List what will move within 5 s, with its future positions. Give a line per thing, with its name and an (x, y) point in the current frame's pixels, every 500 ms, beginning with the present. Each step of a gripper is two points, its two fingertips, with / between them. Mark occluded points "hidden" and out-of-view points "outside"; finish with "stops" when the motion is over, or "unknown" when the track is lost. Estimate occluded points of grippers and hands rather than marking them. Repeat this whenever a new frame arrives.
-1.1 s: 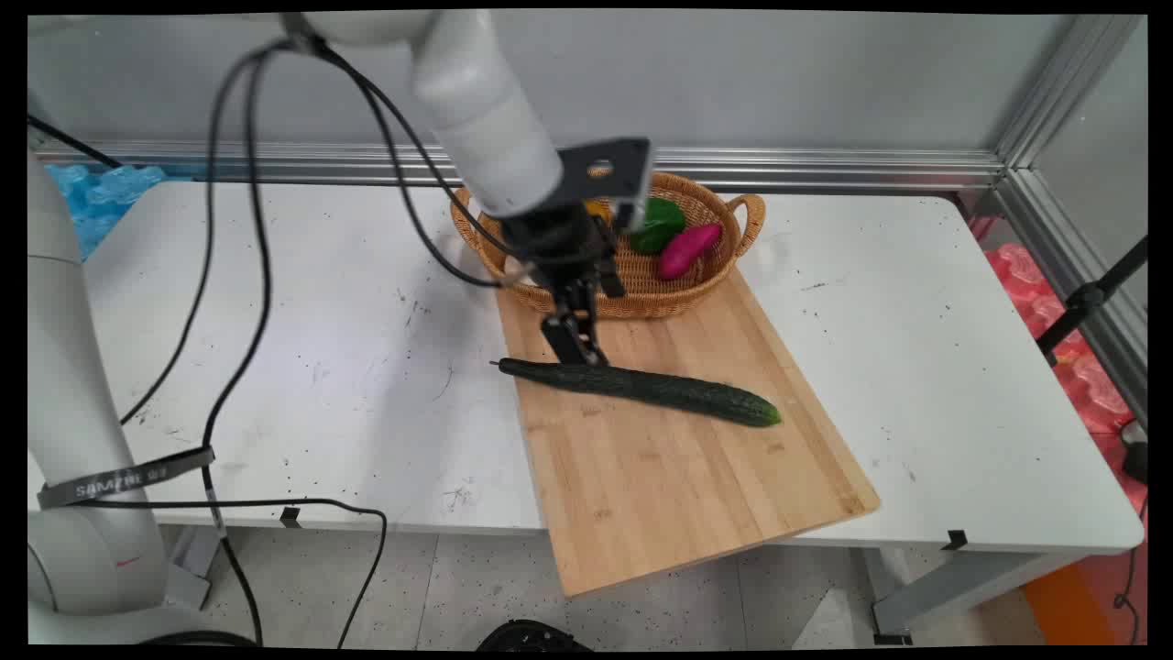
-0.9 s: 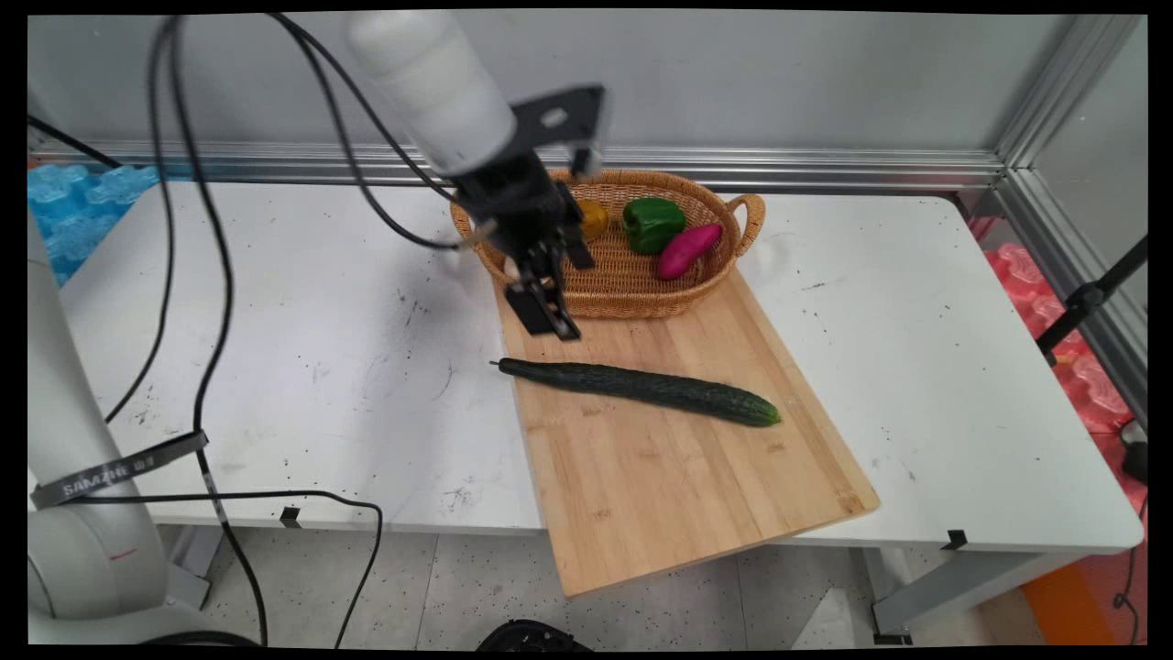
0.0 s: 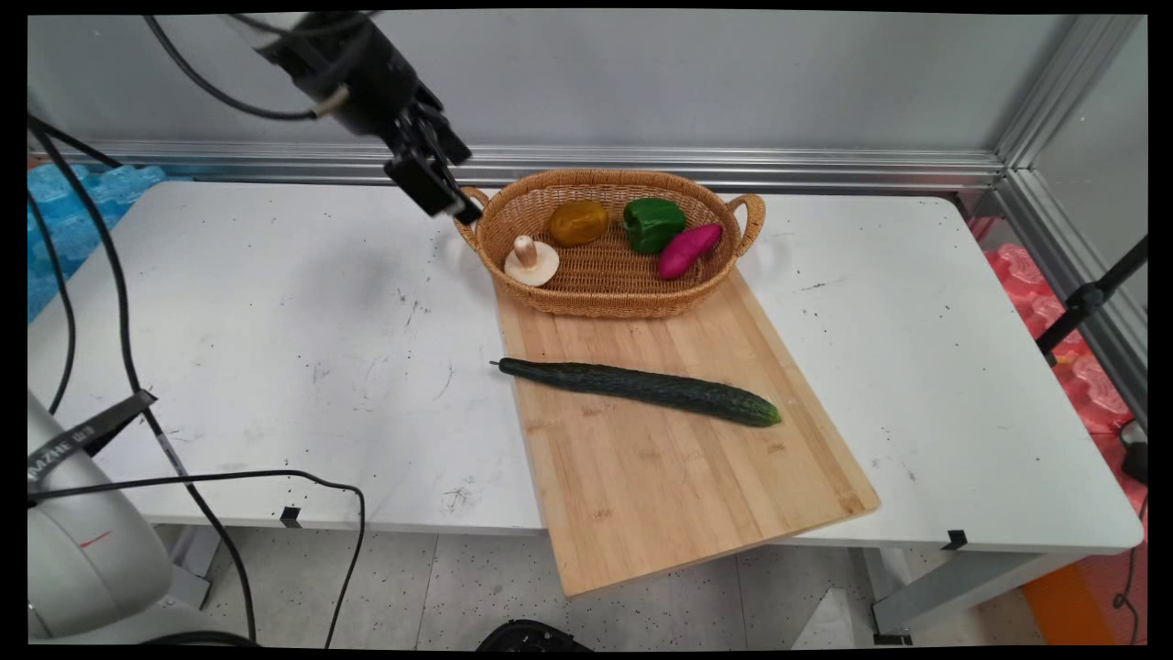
yellow-brown toy potato: (577, 222) (577, 222) (577, 222) (577, 222) (577, 222) (578, 214) (579, 201) (581, 188) (585, 188) (593, 232) (605, 304)
robot gripper: (471, 216)/(464, 158) (463, 175)/(451, 124) (500, 167)/(482, 121) (545, 193)/(529, 157) (571, 220)/(557, 187) (582, 224)/(569, 193) (585, 213)/(575, 185) (589, 202)/(580, 178) (593, 203)/(585, 174) (599, 251)/(595, 215) (609, 326)/(609, 286)

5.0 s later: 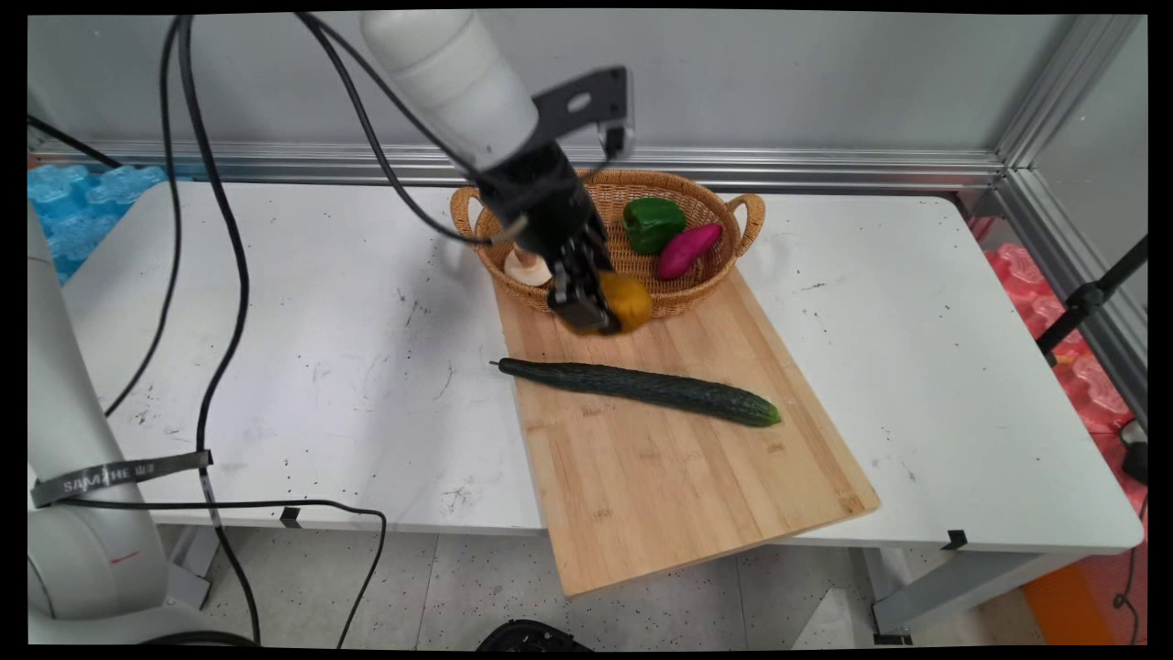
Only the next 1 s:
yellow-brown toy potato: (605, 304) (644, 377) (680, 424)
robot gripper: (609, 326)/(609, 286) (644, 399)/(644, 361) (678, 451)/(678, 411)

